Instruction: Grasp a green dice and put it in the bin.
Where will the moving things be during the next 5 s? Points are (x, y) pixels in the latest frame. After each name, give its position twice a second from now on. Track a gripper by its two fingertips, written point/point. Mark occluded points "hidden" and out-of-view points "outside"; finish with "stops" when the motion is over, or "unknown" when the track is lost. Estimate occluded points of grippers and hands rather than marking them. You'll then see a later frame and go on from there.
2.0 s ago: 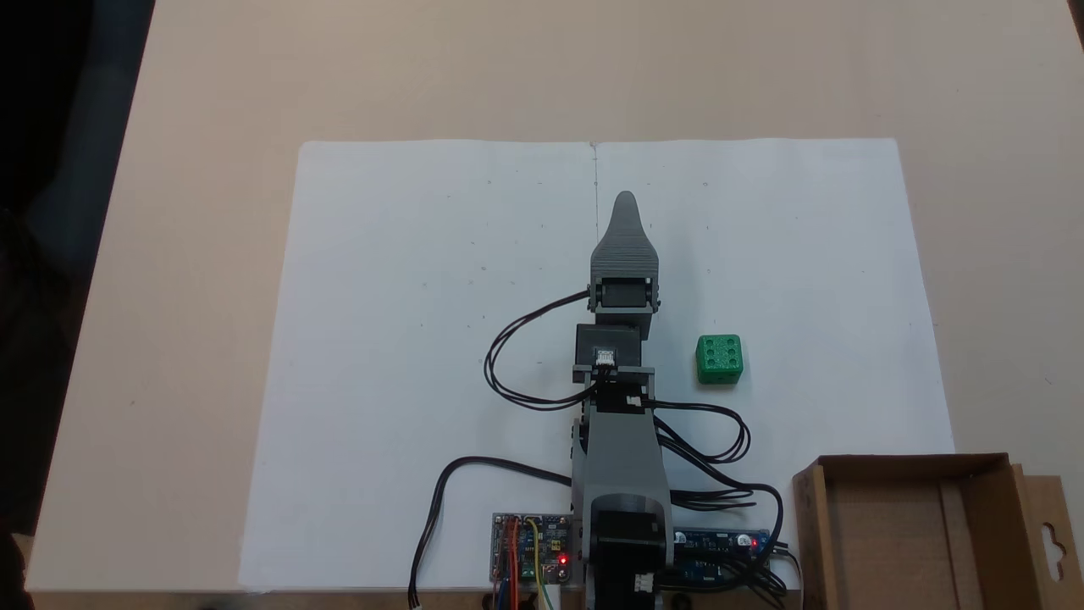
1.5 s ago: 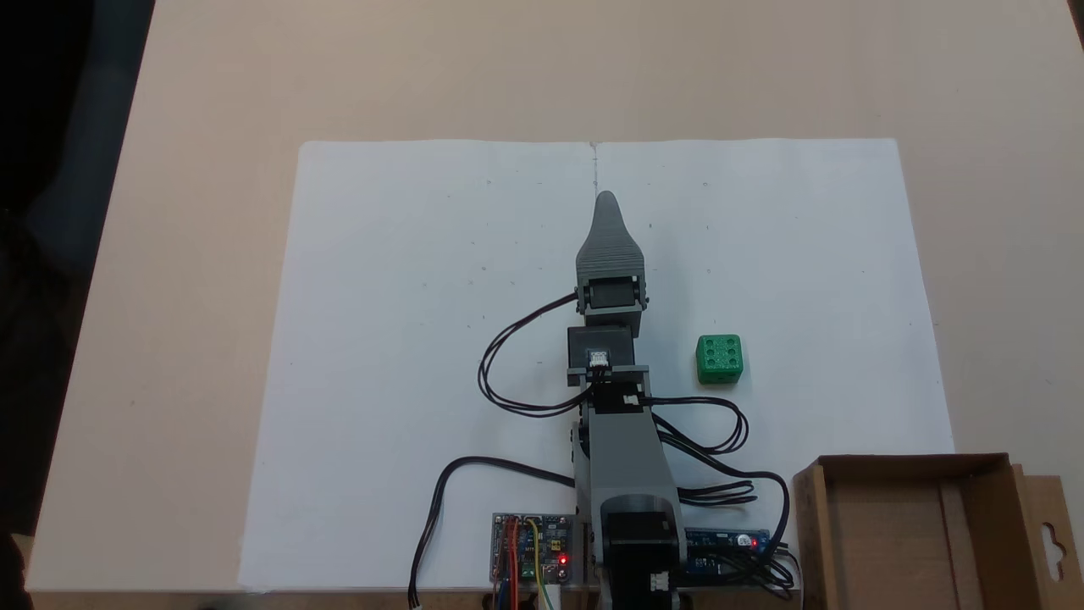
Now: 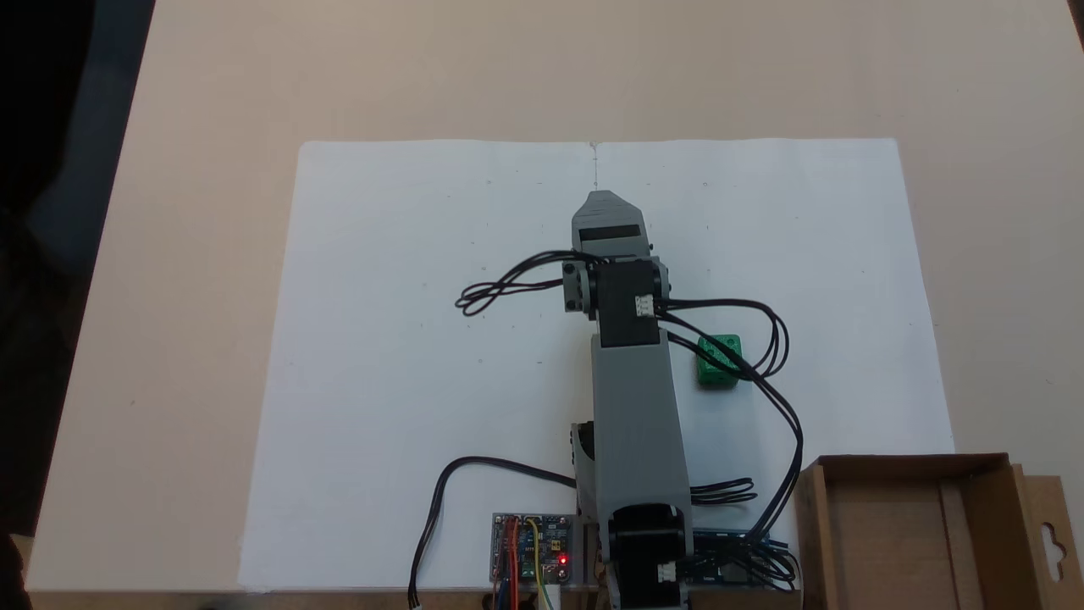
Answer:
gray robot gripper: (601, 193)/(603, 220) (629, 237)/(628, 258) (657, 281)/(654, 295) (681, 313)/(676, 322) (708, 336)/(694, 351) (727, 330)/(700, 361) (744, 329)/(708, 363) (743, 342)/(706, 372) stops

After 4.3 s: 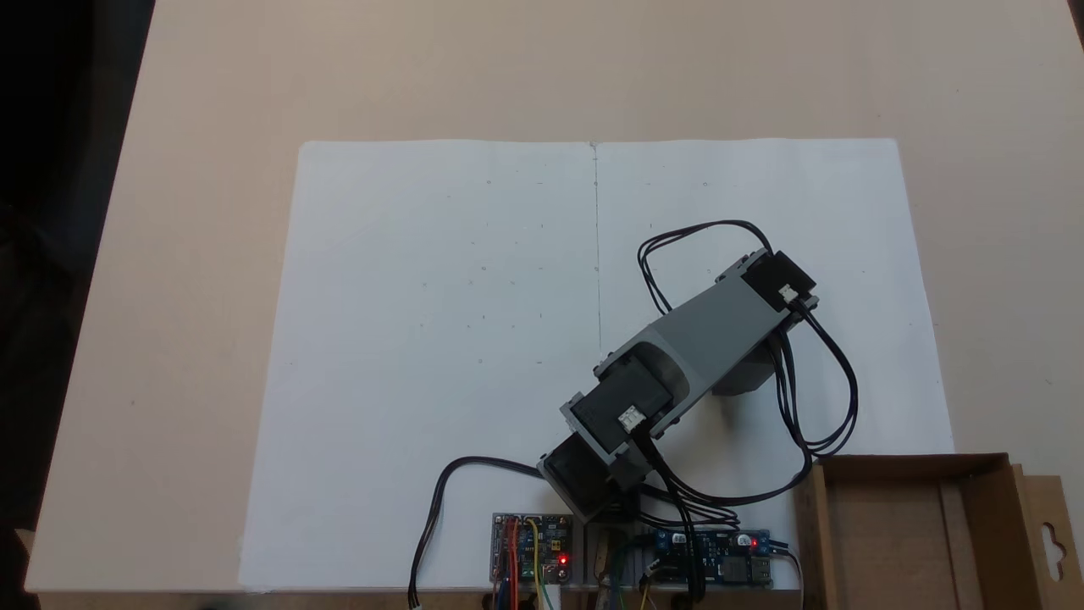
gray robot gripper: (742, 342)/(705, 373) (749, 336)/(711, 366) (732, 352)/(696, 382) (732, 348)/(698, 378) (725, 348)/(693, 379) (726, 346)/(695, 377) (727, 347)/(698, 375) (729, 347)/(706, 370) (730, 347)/(708, 369) (730, 346)/(708, 368) (862, 339)/(830, 359)

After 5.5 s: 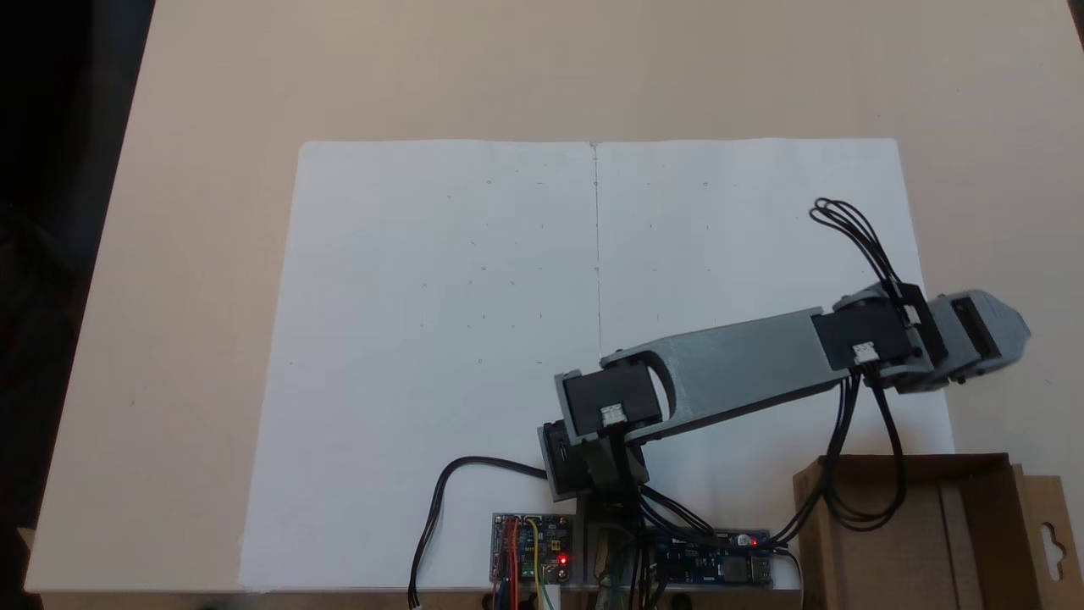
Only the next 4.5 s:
gray robot gripper: (1028, 330)/(982, 347) (1010, 464)/(969, 461) (957, 530)/(899, 515) (1063, 465)/(990, 460) (1004, 180)/(948, 224) (733, 51)/(719, 90) (647, 110)/(644, 136) (624, 185)/(624, 201) stops

